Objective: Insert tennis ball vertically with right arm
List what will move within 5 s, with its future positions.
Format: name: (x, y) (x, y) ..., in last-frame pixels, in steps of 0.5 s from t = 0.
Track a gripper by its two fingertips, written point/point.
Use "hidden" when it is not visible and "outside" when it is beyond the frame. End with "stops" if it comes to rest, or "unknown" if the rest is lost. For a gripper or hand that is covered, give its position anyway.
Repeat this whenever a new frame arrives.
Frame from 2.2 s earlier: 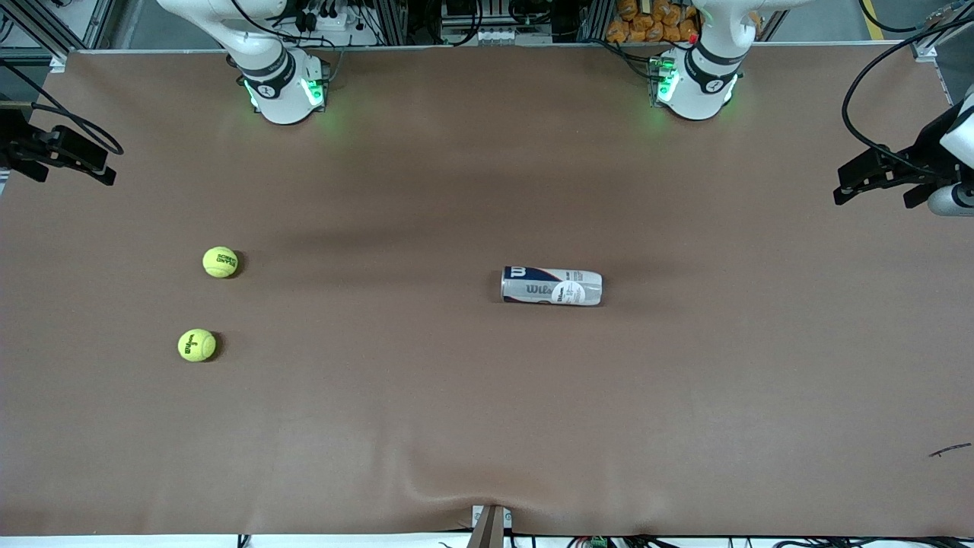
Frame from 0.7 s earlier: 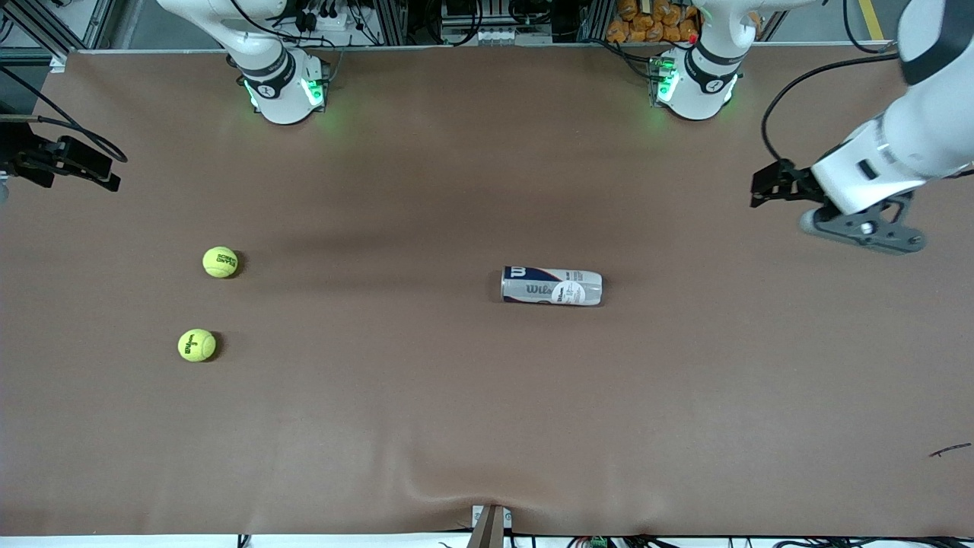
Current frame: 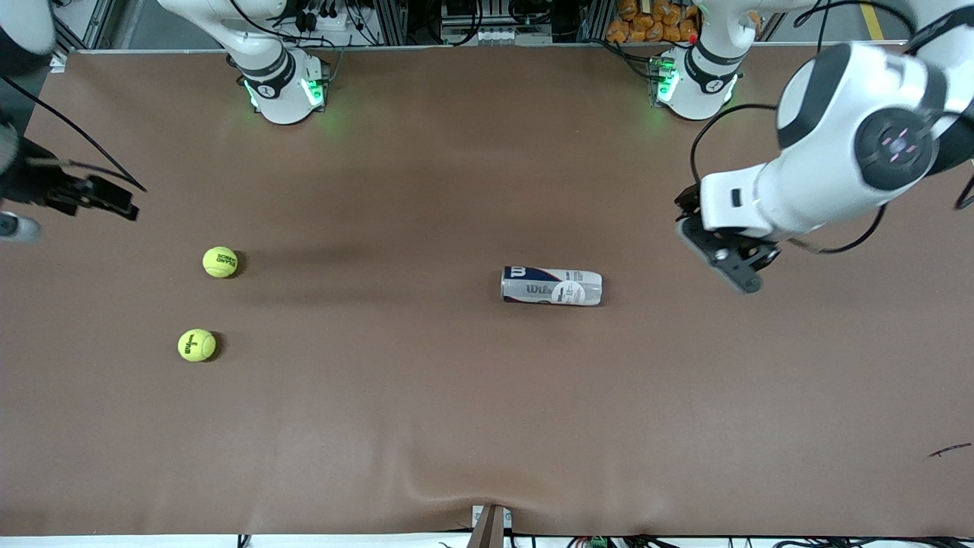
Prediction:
robot's left gripper: (681, 220)/(721, 259) (650, 245)/(673, 292) (609, 264)/(619, 311) (581, 271)/(585, 314) (561, 265)/(563, 306) (559, 261)/(559, 300) (560, 264)/(558, 301) (559, 268)/(557, 303) (558, 270)/(556, 303) (558, 273)/(556, 302) (557, 278)/(555, 309)
robot's right gripper: (80, 212)/(135, 216) (132, 241)/(179, 246) (139, 237)/(183, 244) (151, 251)/(192, 257) (163, 254)/(201, 260) (183, 258)/(218, 265) (206, 262)/(240, 269) stops

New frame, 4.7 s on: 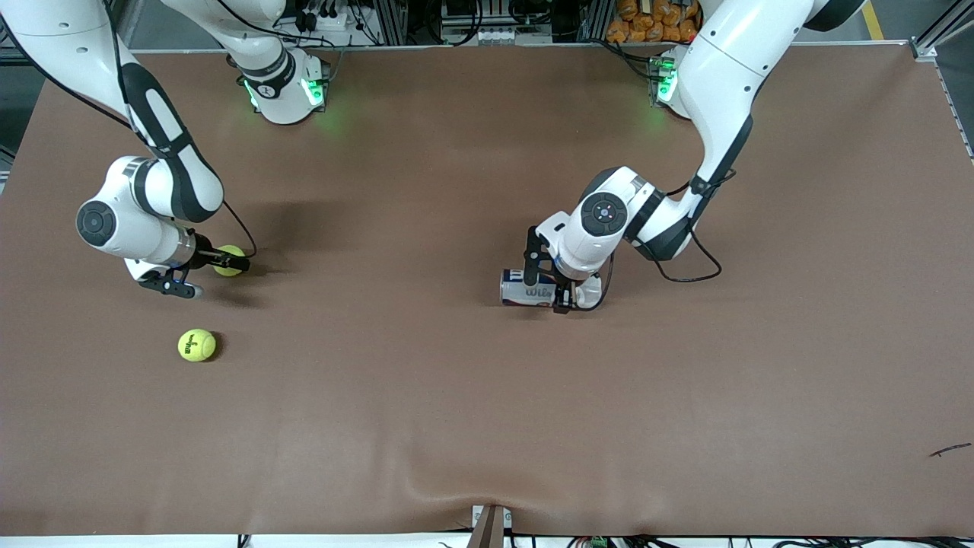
yellow tennis ball with Wilson lettering: (228, 260) (227, 262) (205, 262) (164, 262) (136, 265) (149, 266) (207, 270) (269, 267) (315, 253) (361, 241) (384, 239)
white and blue tennis ball can: (551, 289) (541, 288) (531, 293) (514, 294) (486, 289) (448, 273) (418, 259) (400, 250) stops
robot's left gripper: (557, 275)/(556, 305) (549, 275)/(546, 306) (548, 281)/(545, 315) (531, 283)/(527, 320) (498, 280)/(496, 317) (452, 260)/(450, 297) (413, 243)/(413, 277) (397, 239)/(398, 270) stops
robot's right gripper: (210, 257)/(244, 265) (216, 260)/(240, 266) (199, 261)/(223, 268) (152, 261)/(180, 268) (126, 265)/(156, 272) (133, 264)/(162, 273) (193, 264)/(220, 279) (253, 270)/(279, 288) (286, 258)/(310, 279) (350, 233)/(372, 257) (370, 232)/(392, 256)

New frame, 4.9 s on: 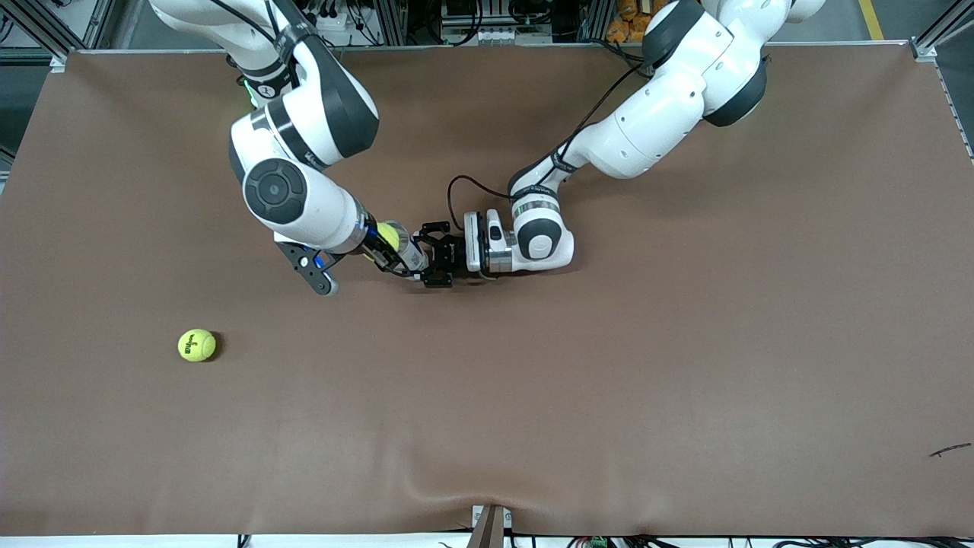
yellow tennis ball with Wilson lettering: (383, 239) (387, 237) (390, 235) (395, 241) (403, 253) (409, 262) stops
yellow tennis ball with black mark: (196, 346) (196, 346) (196, 346) (196, 346) (196, 346) (196, 346) (196, 346) (196, 346) (197, 346) (198, 343) (239, 314)
robot's right gripper: (370, 232)/(391, 256) (380, 228)/(400, 252) (370, 216)/(399, 250) (365, 222)/(394, 258) (329, 241)/(360, 277) (200, 297)/(237, 325) (159, 334)/(198, 348) (166, 342)/(205, 346) (177, 341)/(214, 348) (185, 345)/(212, 352) (216, 316)/(245, 327)

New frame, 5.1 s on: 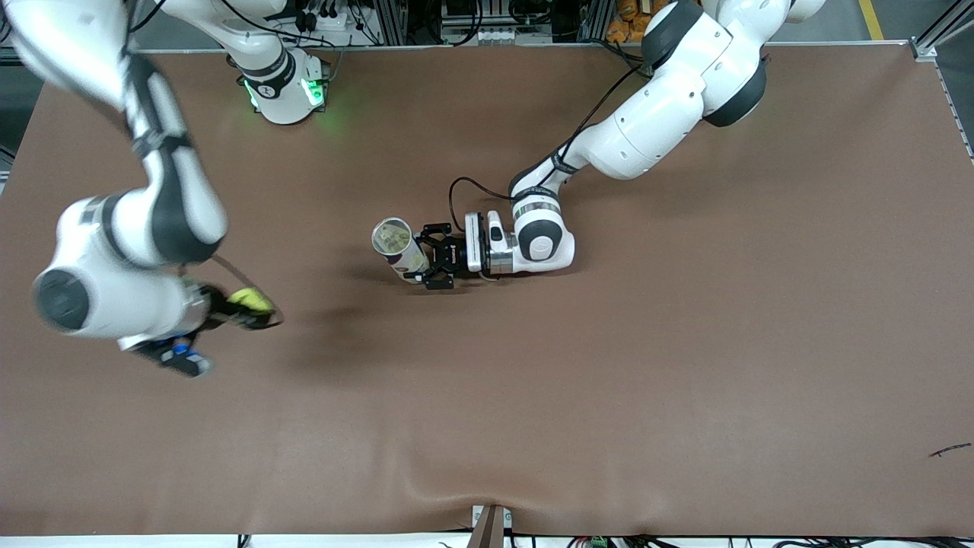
yellow tennis ball with black mark: (250, 307) (340, 263) (390, 239) (392, 239) (397, 242) (402, 246) stops
robot's left gripper: (402, 243)/(402, 275) (402, 243)/(402, 275) (402, 243)/(402, 275) (402, 243)/(402, 275) (402, 242)/(403, 274) (405, 242)/(406, 276) (409, 242)/(411, 279) (421, 247)/(423, 286) (446, 250)/(447, 289) (467, 252)/(465, 290) (500, 263)/(495, 302)
robot's right gripper: (235, 305)/(265, 317) (363, 241)/(393, 259) (366, 225)/(396, 245) (371, 218)/(402, 240) (367, 215)/(405, 242) (313, 241)/(354, 267) (218, 273)/(263, 287) (133, 256)/(183, 258) (63, 207)/(119, 204) (35, 182)/(96, 185) (27, 193)/(90, 196)

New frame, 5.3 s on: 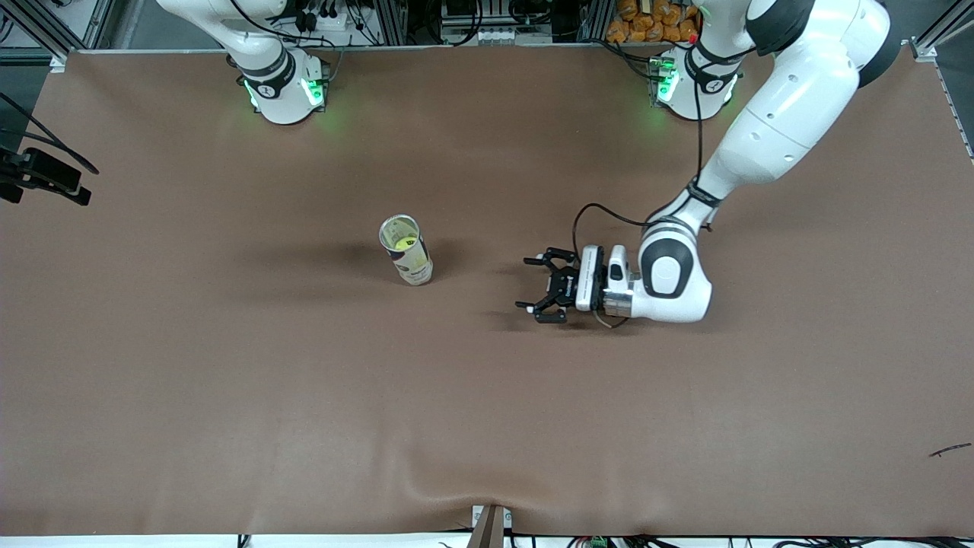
robot's left gripper: (524, 263)/(517, 303) (582, 262)/(569, 302) (649, 267)/(637, 309) (713, 254)/(715, 300) (732, 226)/(760, 266) (740, 201)/(788, 226) (815, 179)/(878, 194) (862, 144)/(931, 149) (829, 174)/(894, 179) stops

